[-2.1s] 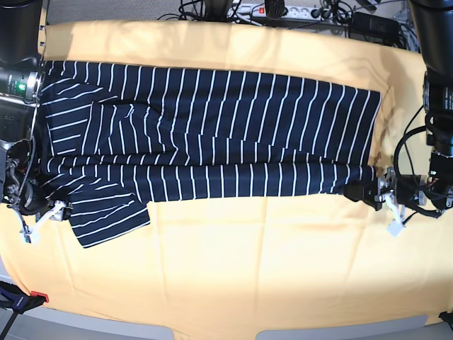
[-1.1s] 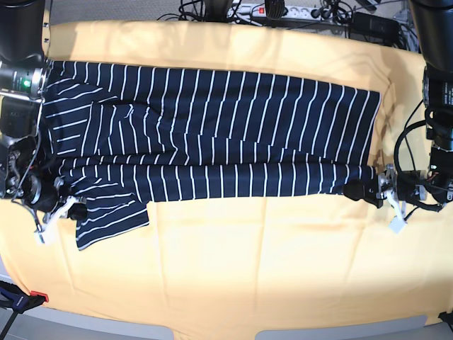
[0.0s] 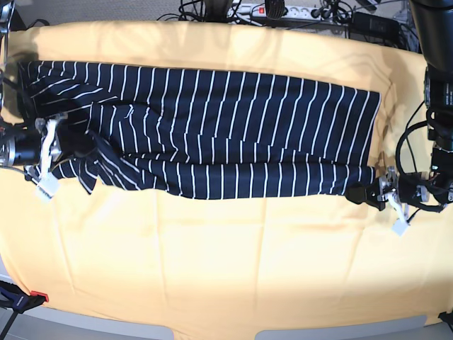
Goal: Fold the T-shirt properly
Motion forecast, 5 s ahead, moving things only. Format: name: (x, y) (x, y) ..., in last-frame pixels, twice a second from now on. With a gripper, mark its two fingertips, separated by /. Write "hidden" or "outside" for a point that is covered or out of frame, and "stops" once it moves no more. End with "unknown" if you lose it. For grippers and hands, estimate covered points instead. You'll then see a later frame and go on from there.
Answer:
robot's left gripper: (356, 190)/(347, 193) (369, 186)/(360, 190) (396, 184)/(387, 188) (424, 188)/(415, 192) outside/(447, 200) outside (368, 243)/(358, 242) (341, 213)/(329, 213) (327, 200)/(327, 200) (326, 207)/(325, 207) (349, 205)/(349, 205)
robot's right gripper: (95, 151)/(94, 153) (109, 125)/(108, 127) (92, 116)/(91, 117) (72, 109)/(71, 111) (66, 103)/(52, 119) (65, 162)/(47, 178) (39, 168)/(19, 177) (34, 165)/(14, 174) (34, 168)/(14, 177) stops

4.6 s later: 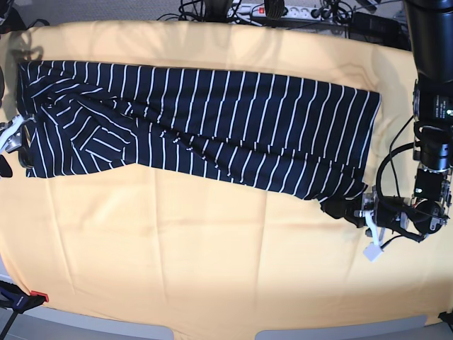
navy T-shirt with white stripes: (202, 125) (201, 126) (200, 126) (200, 126) (200, 126) (200, 126) (200, 127) (200, 127) (200, 127) (214, 130) (224, 132)
robot's left gripper: (326, 207)/(326, 207) (350, 205)/(349, 205) (339, 184)/(338, 184) (352, 167)/(352, 166) (353, 154)/(352, 153) (361, 167)/(348, 158) (400, 182)/(386, 180) (372, 154)/(361, 156) (353, 150)/(347, 150) (366, 156)/(365, 156) (389, 166)/(388, 166)
robot's right gripper: (34, 169)/(14, 178) (34, 169)/(14, 178) (34, 169)/(14, 178) (35, 168)/(15, 177) (35, 167)/(15, 176) (35, 167)/(15, 176) (35, 167)/(15, 176) (34, 167)/(14, 176) (34, 167)/(14, 176) (46, 164)/(27, 174) (77, 147)/(76, 147)

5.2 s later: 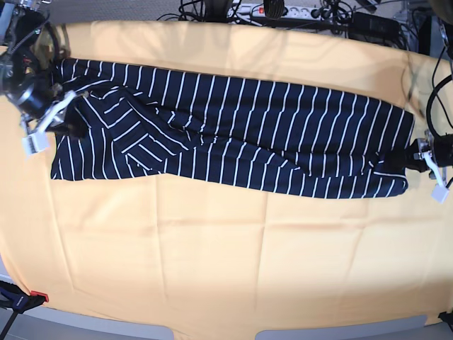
navy T-shirt with white stripes: (225, 132) (227, 134) (220, 134) (201, 133) (184, 132) stops
robot's left gripper: (388, 164)/(387, 164) (399, 164)/(398, 164) (393, 171)/(392, 171) (340, 190)/(339, 189) (283, 151)/(282, 149) (242, 155)/(241, 153) (237, 162)/(230, 147) (310, 193)/(310, 193) (244, 136)/(243, 136) (277, 160)/(277, 159) (253, 133)/(253, 132)
robot's right gripper: (86, 142)/(85, 142) (104, 120)/(103, 121) stops

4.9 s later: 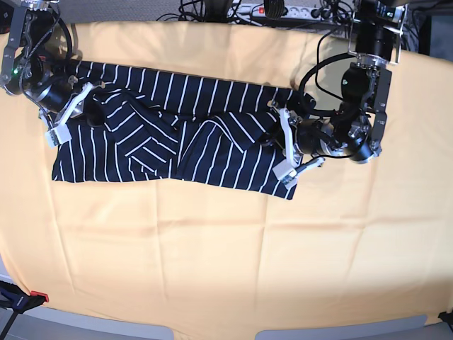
navy T-shirt with white stripes: (181, 130) (181, 129) (180, 128) (179, 128) (178, 128) (178, 129) (129, 132) (129, 136) (160, 139) (175, 136) (180, 129)
robot's left gripper: (262, 139)/(261, 139) (224, 118)/(224, 118) (252, 142)/(252, 142) (260, 144)/(259, 144) (258, 143)/(258, 143) (259, 148)/(258, 148) (296, 187)/(296, 187) (294, 173)/(294, 173) (291, 169)/(291, 168) stops
robot's right gripper: (105, 122)/(104, 122) (105, 122)/(104, 122) (99, 151)/(98, 151) (47, 133)/(30, 129) (76, 121)/(69, 117) (91, 129)/(90, 129) (29, 147)/(27, 148) (60, 161)/(57, 163) (149, 157)/(146, 161) (232, 141)/(217, 166) (204, 165)/(186, 192)

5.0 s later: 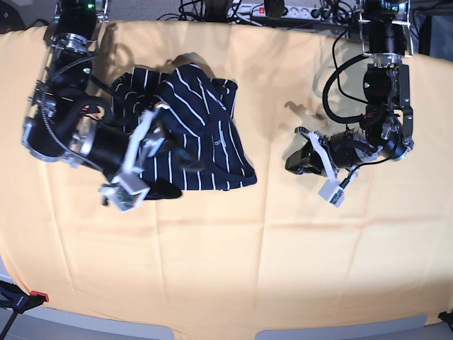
navy T-shirt with white stripes: (180, 129) (180, 127) (181, 125) (181, 124) (181, 125) (182, 126) (184, 137) (187, 139) stops
robot's left gripper: (289, 168)/(289, 167) (284, 169)/(284, 169) (271, 162)/(271, 161) (222, 91)/(222, 90) (207, 71)/(207, 70) (207, 81)/(207, 81) (224, 99)/(224, 98) (251, 106)/(251, 105) (242, 86)/(242, 85) (245, 109)/(245, 108) (253, 113)/(253, 112)
robot's right gripper: (204, 165)/(186, 192) (169, 119)/(168, 120) (196, 129)/(195, 130) (133, 202)/(132, 203) (135, 187)/(134, 188) (139, 196)/(138, 197) (131, 158)/(131, 159) (114, 187)/(114, 188) (130, 201)/(130, 201) (140, 161)/(139, 162) (121, 188)/(120, 189)

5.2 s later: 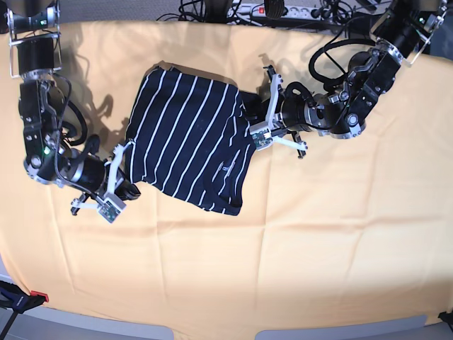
navy T-shirt with white stripes: (190, 138) (190, 137) (195, 137) (208, 141) (206, 138) (208, 140) (210, 141) (210, 142) (209, 142) (203, 143) (188, 144)
robot's left gripper: (251, 106)/(251, 106) (250, 105)/(250, 104) (255, 127)/(255, 127) (300, 174)/(300, 174) (279, 135)/(279, 134) (269, 90)/(269, 89) (292, 154)/(291, 154) (269, 111)/(269, 111) (283, 109)/(282, 108) (250, 132)/(250, 131) (249, 183)/(248, 183)
robot's right gripper: (141, 196)/(140, 197) (149, 177)/(148, 178) (142, 134)/(141, 135) (143, 122)/(143, 123) (131, 179)/(130, 180) (146, 178)/(146, 178) (145, 178)/(145, 179) (145, 178)/(144, 179) (147, 169)/(146, 170) (153, 162)/(153, 163) (148, 99)/(148, 100)

